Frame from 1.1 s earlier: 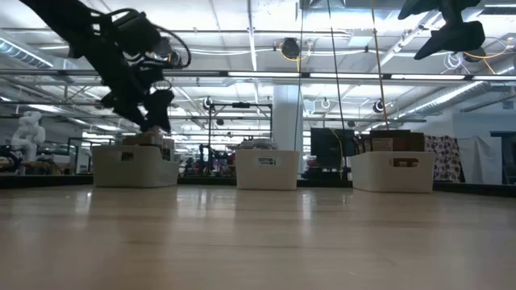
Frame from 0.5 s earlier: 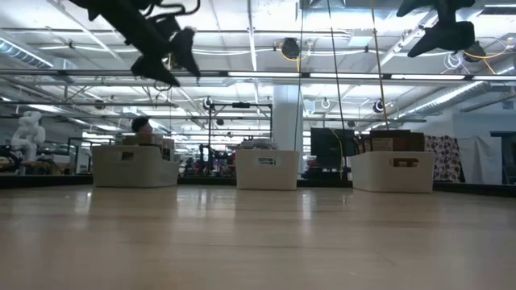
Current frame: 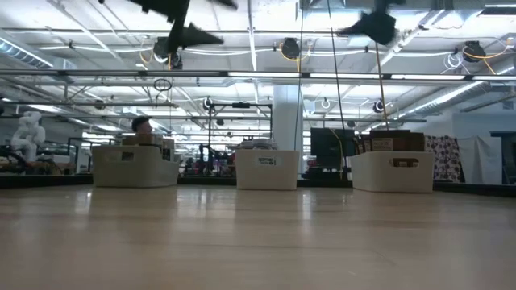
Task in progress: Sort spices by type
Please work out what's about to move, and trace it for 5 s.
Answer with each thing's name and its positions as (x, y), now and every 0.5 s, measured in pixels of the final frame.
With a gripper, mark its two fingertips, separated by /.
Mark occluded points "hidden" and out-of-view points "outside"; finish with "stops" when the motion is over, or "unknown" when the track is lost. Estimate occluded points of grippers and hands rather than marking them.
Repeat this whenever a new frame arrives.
robot's left gripper: (225, 37)/(239, 4) outside outside outside (133, 9)/(133, 8) (140, 45)/(140, 45) (141, 65)/(141, 64) (142, 73)/(142, 73) stops
robot's right gripper: outside/(341, 36) outside outside outside outside (389, 42)/(389, 42) (393, 49)/(393, 49) (395, 75)/(395, 75) (404, 123)/(404, 123) (408, 138)/(408, 138) (408, 138)/(408, 138)

